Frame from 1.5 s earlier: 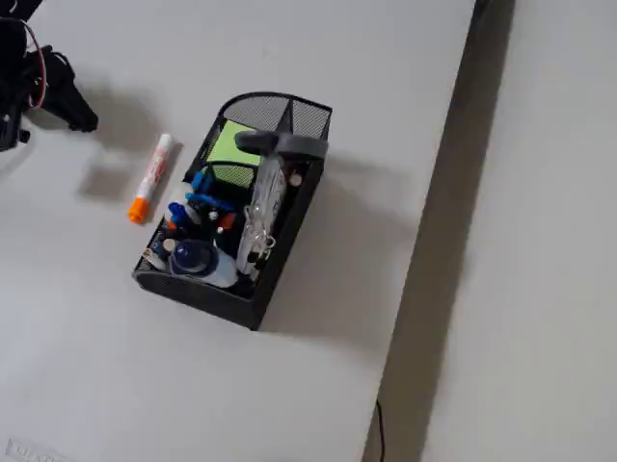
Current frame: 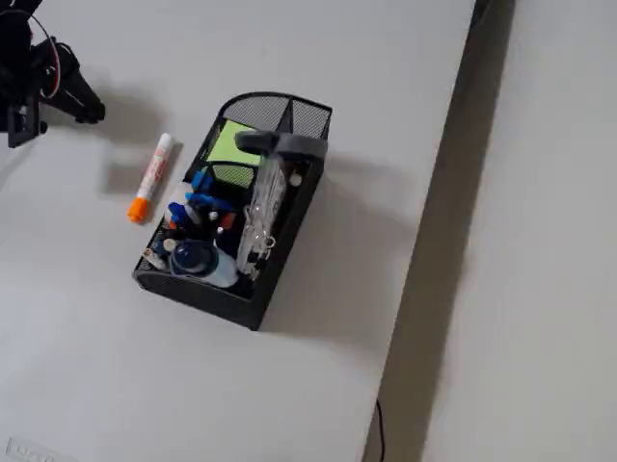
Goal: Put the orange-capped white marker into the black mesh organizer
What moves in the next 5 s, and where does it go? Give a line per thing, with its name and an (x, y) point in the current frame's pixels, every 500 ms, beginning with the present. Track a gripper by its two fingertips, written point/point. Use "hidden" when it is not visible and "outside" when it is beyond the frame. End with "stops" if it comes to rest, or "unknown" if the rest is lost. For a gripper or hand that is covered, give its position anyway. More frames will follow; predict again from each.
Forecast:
orange-capped white marker: (151, 178) (151, 178) (151, 178) (150, 179) (152, 182) (156, 186) (159, 189) (157, 186) (155, 184) (151, 173) (142, 152)
black robot gripper: (101, 116)/(94, 120) (118, 130)/(103, 134) (135, 152)/(117, 153) (152, 180)/(132, 176) (152, 182)/(131, 177) (139, 167)/(117, 164) (131, 157)/(109, 157) (142, 173)/(124, 169) (153, 189)/(139, 182) (156, 189)/(143, 180) (148, 167)/(132, 155)

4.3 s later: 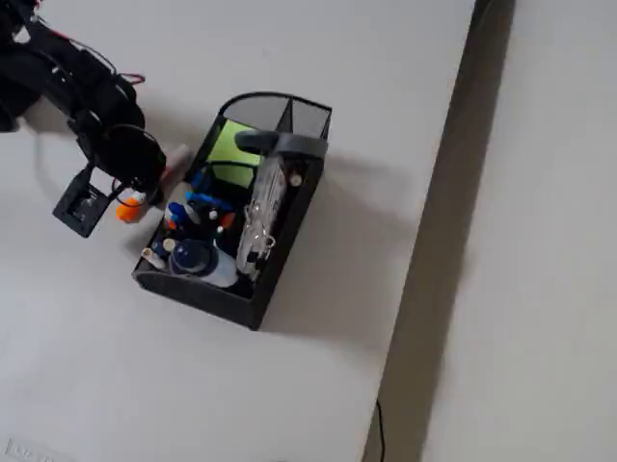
orange-capped white marker: (154, 182) (146, 160) (140, 141) (138, 126) (168, 159) (199, 192) (186, 195) (143, 179) (126, 177) (119, 178) (118, 179)
black robot gripper: (159, 198)/(148, 190) (151, 176)/(137, 165) (147, 153)/(126, 146) (149, 130)/(116, 136) (182, 163)/(149, 171) (215, 196)/(182, 206) (227, 210)/(199, 223) (223, 211)/(203, 227) (171, 199)/(159, 206) (117, 147)/(108, 147) (90, 93)/(80, 94)

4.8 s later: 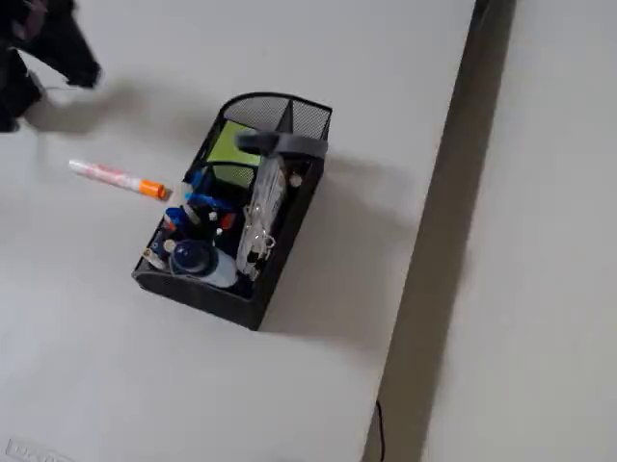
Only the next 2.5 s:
black robot gripper: (94, 84)/(83, 85) (84, 108)/(75, 109) (75, 132)/(66, 134) (73, 137)/(65, 139) stops

